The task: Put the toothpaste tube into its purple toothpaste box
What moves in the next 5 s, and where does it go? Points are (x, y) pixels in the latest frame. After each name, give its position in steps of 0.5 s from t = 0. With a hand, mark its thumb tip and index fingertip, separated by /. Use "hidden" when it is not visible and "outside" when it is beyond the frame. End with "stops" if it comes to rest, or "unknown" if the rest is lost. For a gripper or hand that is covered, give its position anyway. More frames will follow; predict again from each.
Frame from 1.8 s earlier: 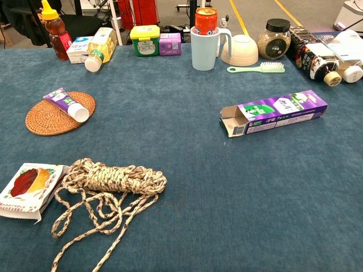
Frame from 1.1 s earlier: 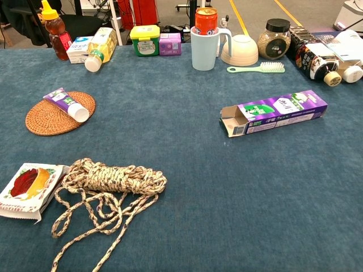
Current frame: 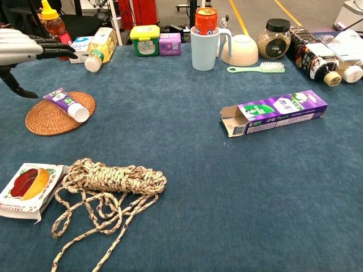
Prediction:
purple toothpaste tube with white cap: (67, 104) (67, 104) (70, 104) (71, 103) (72, 100) (66, 87) (45, 70) (12, 47) (2, 44) (1, 47) (4, 51)
left robot hand: (38, 97)/(78, 57) (47, 106)/(88, 70) (59, 104)/(82, 89) (63, 105)/(80, 93) (66, 104)/(77, 94) (59, 91)/(66, 81) (37, 76)/(44, 64) (2, 54)/(7, 39) (0, 51)/(0, 34) (0, 54)/(0, 37) (0, 58)/(0, 41)
right robot hand: outside outside outside outside outside outside outside (358, 119)/(318, 72) (334, 124)/(286, 82) (320, 125)/(286, 93) (309, 126)/(288, 100)

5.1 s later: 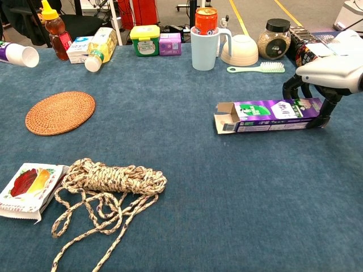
purple toothpaste tube with white cap: (5, 52) (30, 57) (69, 71) (94, 73) (104, 75) (109, 79) (114, 82) (112, 80) (114, 71) (123, 71) (125, 75)
purple toothpaste box: (273, 116) (248, 105) (230, 100) (216, 104) (205, 104) (200, 102) (201, 104) (204, 102) (206, 105) (200, 108) (194, 101)
left robot hand: (0, 59)/(0, 41) (18, 62)/(26, 48) (61, 77)/(69, 62) (87, 79)/(95, 65) (97, 81)/(106, 67) (102, 86)/(110, 71) (109, 87)/(118, 75) (109, 84)/(117, 73) (111, 78)/(118, 65) (120, 78)/(127, 64) (126, 83)/(132, 69)
right robot hand: (306, 126)/(287, 100) (282, 123)/(265, 92) (264, 120)/(251, 87) (252, 124)/(239, 91) (241, 125)/(229, 91) (236, 124)/(225, 89) (236, 124)/(226, 90) (238, 123)/(228, 88) (241, 126)/(231, 91) (235, 130)/(226, 95) (229, 129)/(222, 92)

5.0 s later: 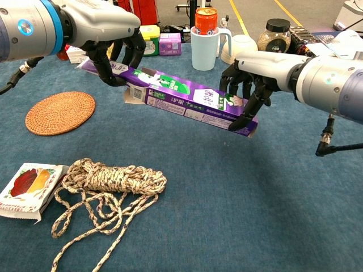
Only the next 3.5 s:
purple toothpaste tube with white cap: (125, 75) (135, 72) (153, 75) (163, 52) hidden hidden hidden hidden
purple toothpaste box: (194, 101) (192, 97) (198, 96) (198, 74) (207, 60) (247, 80) (269, 95) (279, 102)
left robot hand: (126, 83)/(132, 69) (124, 82)/(140, 65) (124, 65)/(155, 21) (77, 20)/(109, 2) outside outside outside outside
right robot hand: (229, 129)/(222, 92) (227, 125)/(220, 89) (233, 123)/(228, 88) (233, 107)/(231, 70) (242, 99)/(238, 60) (280, 102)/(269, 69) (301, 112)/(285, 79) (321, 104)/(299, 62)

